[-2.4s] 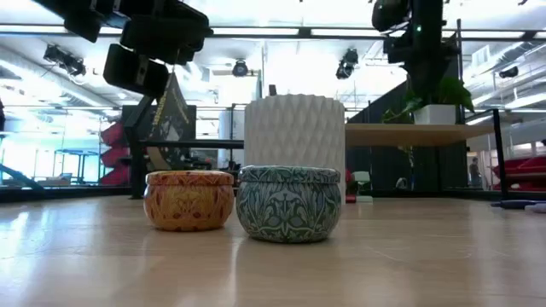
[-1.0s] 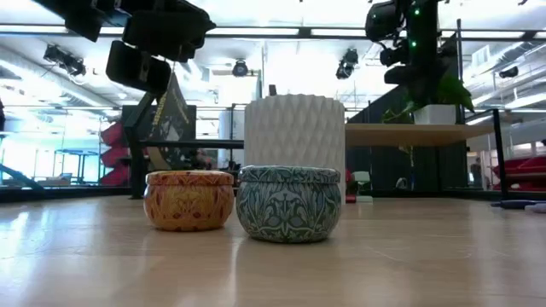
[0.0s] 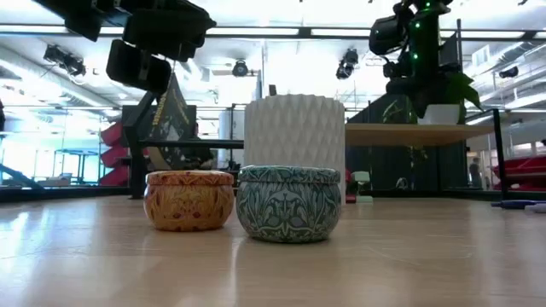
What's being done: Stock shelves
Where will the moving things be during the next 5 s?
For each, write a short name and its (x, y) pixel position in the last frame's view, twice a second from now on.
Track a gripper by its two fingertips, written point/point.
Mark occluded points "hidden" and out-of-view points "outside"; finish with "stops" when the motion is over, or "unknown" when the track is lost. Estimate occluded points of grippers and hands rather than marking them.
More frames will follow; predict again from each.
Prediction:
leafy plant in white pot: (436, 105) (428, 95) (420, 85) (417, 67) (451, 95) (504, 153) stops
left gripper: (173, 61)/(190, 60) (173, 61)/(190, 60) (173, 61)/(190, 60) (175, 59)/(192, 58) (174, 47)/(192, 45) (171, 30)/(191, 28) outside outside outside outside outside
right gripper: (421, 118)/(433, 114) (418, 103)/(429, 100) (416, 89)/(425, 86) (409, 55)/(420, 50) (404, 32)/(416, 26) outside outside outside (441, 144)/(486, 148) (396, 163)/(444, 165) (364, 173)/(412, 176)

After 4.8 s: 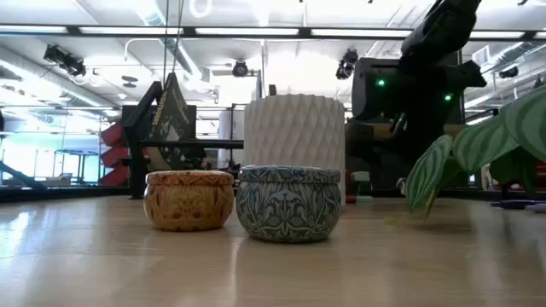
right gripper: (369, 174)/(418, 176) (357, 171)/(399, 180) (354, 171)/(383, 185) (355, 177)/(385, 188) (357, 186)/(391, 191) (360, 188)/(382, 191) (361, 189)/(374, 191) (363, 179)/(376, 187) (360, 165)/(377, 177) (350, 169)/(377, 176) (349, 178)/(382, 183)

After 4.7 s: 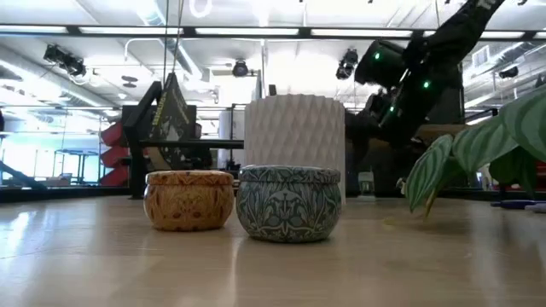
right gripper: (348, 173)/(381, 179) (350, 181)/(382, 186) (350, 184)/(383, 188) (351, 186)/(384, 190) (355, 189)/(381, 191) (362, 188)/(375, 190) outside outside outside outside outside

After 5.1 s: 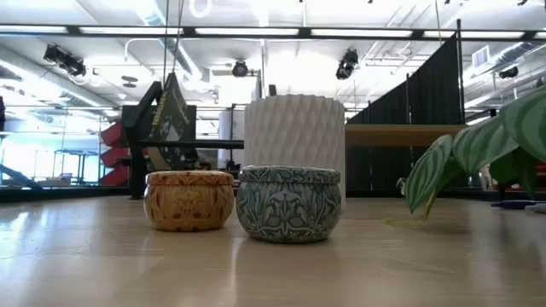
red stapler: hidden hidden (328, 188) (333, 187) (340, 187) (347, 186) (352, 186) (364, 183) (417, 173) (500, 188) (517, 192)
white textured vase: (294, 153) (288, 153) (282, 153) stops
right gripper: outside outside (317, 171)/(362, 179) (323, 173)/(363, 179) (331, 176)/(366, 180) (340, 179)/(369, 181) (348, 181)/(371, 180) (369, 174)/(386, 173) (441, 151)/(455, 150) (509, 157)/(526, 158) (454, 134)/(479, 140)

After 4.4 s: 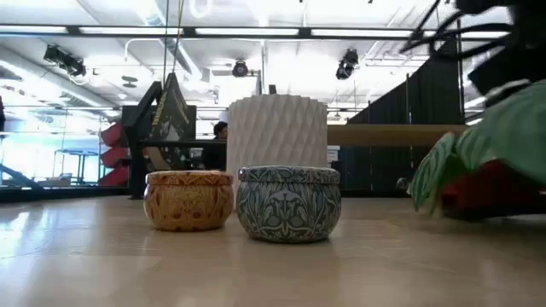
red stapler: (497, 188) (514, 191) (531, 194) (541, 196) stops
white textured vase: (277, 153) (277, 153) (277, 153) (277, 153) (276, 153) (276, 153) (276, 153) (276, 153) (265, 151) (255, 149) (253, 148)
right gripper: (520, 162)/(536, 162) (465, 138)/(488, 144) (410, 115)/(441, 125) (349, 116)/(385, 134) (312, 155)/(347, 171) (304, 177)/(338, 188) (304, 179)/(336, 188) (311, 179)/(333, 186) (310, 182)/(339, 187) (309, 185)/(345, 189) (311, 185)/(347, 189)

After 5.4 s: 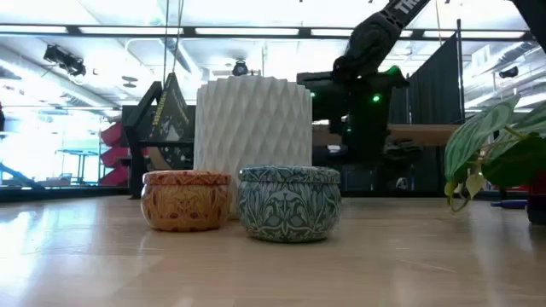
blue tape dispenser: hidden hidden (303, 181) hidden hidden hidden hidden hidden (297, 175) (297, 175) (354, 169)
right gripper: (328, 186)/(375, 189) (307, 174)/(345, 182) (306, 179)/(342, 186) (304, 182)/(340, 189) (305, 187)/(342, 192) (309, 182)/(348, 189) (309, 185)/(351, 193) (300, 184)/(340, 192) (297, 180)/(327, 188) (302, 179)/(319, 184) (364, 168)/(378, 175)

